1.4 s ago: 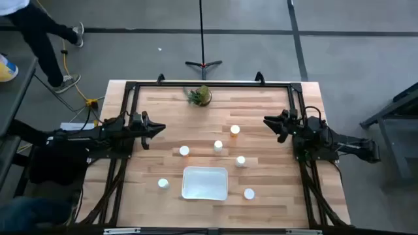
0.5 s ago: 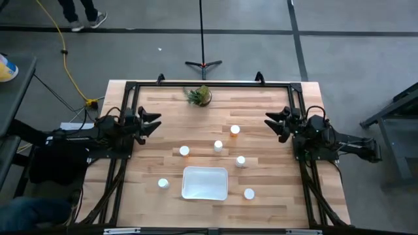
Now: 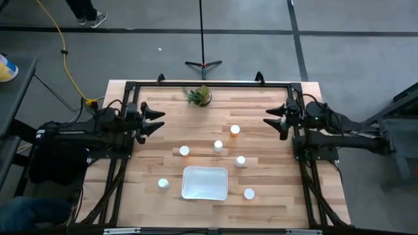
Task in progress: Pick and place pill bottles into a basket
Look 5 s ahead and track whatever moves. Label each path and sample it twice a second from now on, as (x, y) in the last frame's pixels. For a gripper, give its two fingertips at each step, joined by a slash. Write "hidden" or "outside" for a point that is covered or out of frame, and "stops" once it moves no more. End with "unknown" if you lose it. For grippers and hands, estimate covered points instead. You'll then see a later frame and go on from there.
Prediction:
robot's left gripper: (166, 113)/(164, 123) (165, 109)/(164, 119) (172, 109)/(173, 122) (172, 107)/(173, 119) stops
robot's right gripper: (262, 119)/(265, 111) (251, 122)/(253, 112) (242, 126)/(244, 115) (235, 128)/(237, 117) (233, 133)/(234, 122) (233, 134)/(233, 122) (233, 137)/(232, 125) (232, 137)/(232, 124) (232, 137)/(232, 125) (233, 136)/(233, 127) (234, 135)/(234, 128)

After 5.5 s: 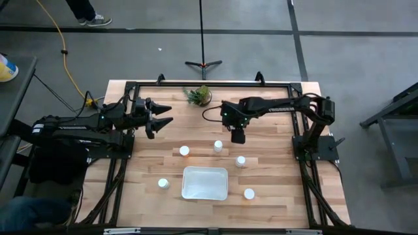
orange pill bottle with white cap: hidden hidden (219, 144) (219, 161) hidden hidden hidden hidden hidden hidden hidden
robot's right gripper: (233, 133)/(233, 126) (226, 134)/(227, 126) (219, 149)/(220, 140) (217, 169)/(218, 160) (214, 180)/(215, 171) (214, 181)/(214, 172) (215, 184)/(215, 175) (215, 182)/(214, 173) (216, 184)/(215, 174) stops

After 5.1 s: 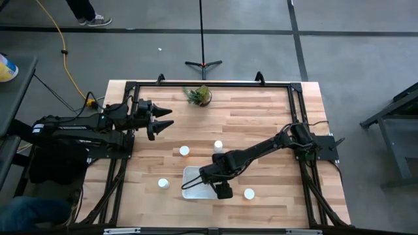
robot's left gripper: (172, 111)/(174, 122) (172, 111)/(174, 122) (173, 111)/(174, 123) (169, 124)/(168, 127) (166, 132)/(166, 133) (166, 132)/(166, 133) (166, 133)/(166, 134) (166, 136)/(165, 137) (166, 132)/(166, 134) stops
robot's right gripper: (218, 186)/(216, 175) (217, 184)/(216, 173) (216, 183)/(216, 172) (217, 183)/(216, 171) (217, 182)/(216, 171) (218, 185)/(217, 170) (214, 180)/(214, 164) (210, 165)/(213, 148) (220, 156)/(223, 140) (230, 161)/(233, 146) (237, 170)/(239, 156)

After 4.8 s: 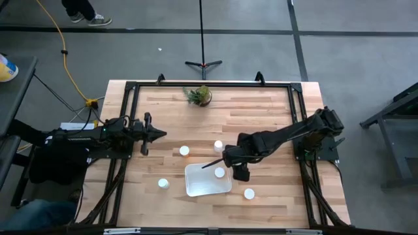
robot's right gripper: (236, 168)/(238, 153) (238, 169)/(241, 156) (236, 168)/(239, 155) (236, 167)/(238, 157) (238, 167)/(239, 158) (239, 165)/(240, 158) (228, 159)/(229, 152) (219, 171)/(220, 164) (216, 185)/(217, 178) stops

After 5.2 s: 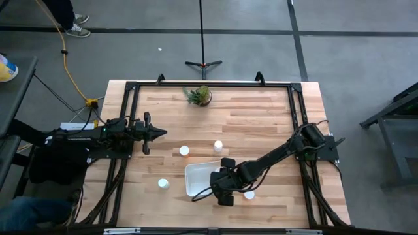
robot's right gripper: (218, 188)/(219, 179) (217, 192)/(218, 182) (212, 178)/(213, 167) (209, 159)/(210, 149) (213, 143)/(214, 133) (216, 149)/(216, 139) (217, 153)/(217, 142) (216, 152)/(216, 142) (217, 150)/(217, 144) (208, 144)/(209, 138) (201, 160)/(201, 153)

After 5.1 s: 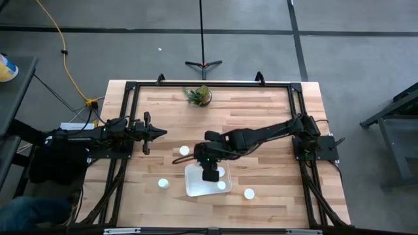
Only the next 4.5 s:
robot's right gripper: (200, 163)/(201, 156) (203, 169)/(203, 162) (208, 181)/(208, 173) (207, 189)/(207, 182) (210, 190)/(210, 183) (211, 187)/(211, 179) (209, 187)/(209, 178) (209, 188)/(209, 178) (207, 190)/(206, 178) (206, 189)/(205, 177)

